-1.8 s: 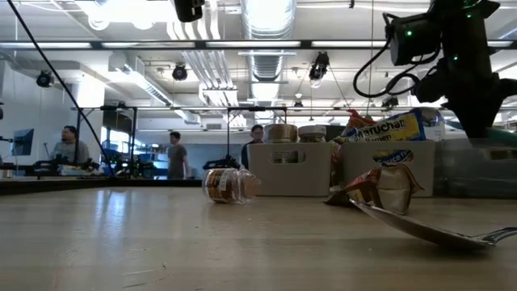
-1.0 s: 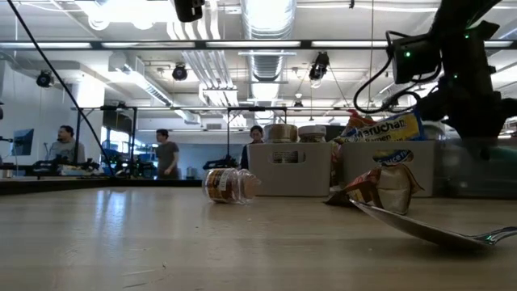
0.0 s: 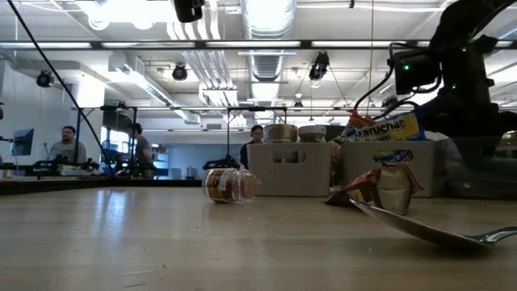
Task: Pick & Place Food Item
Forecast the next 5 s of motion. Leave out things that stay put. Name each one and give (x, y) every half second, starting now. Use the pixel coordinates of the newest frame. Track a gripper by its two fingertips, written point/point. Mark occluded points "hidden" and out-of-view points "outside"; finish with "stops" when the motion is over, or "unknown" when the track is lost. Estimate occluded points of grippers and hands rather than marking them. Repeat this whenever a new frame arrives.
robot's left gripper: outside outside (168, 38)/outside (72, 65)/(17, 19) outside outside outside outside outside (136, 40)/(124, 17) outside
robot's right gripper: (477, 170)/(483, 171) (468, 167)/(483, 169) (443, 128)/(457, 134) (407, 89)/(418, 99) (404, 86)/(413, 97) (402, 85)/(411, 96) (403, 82)/(412, 95) (398, 81)/(407, 93) (361, 36)/(366, 56) outside outside

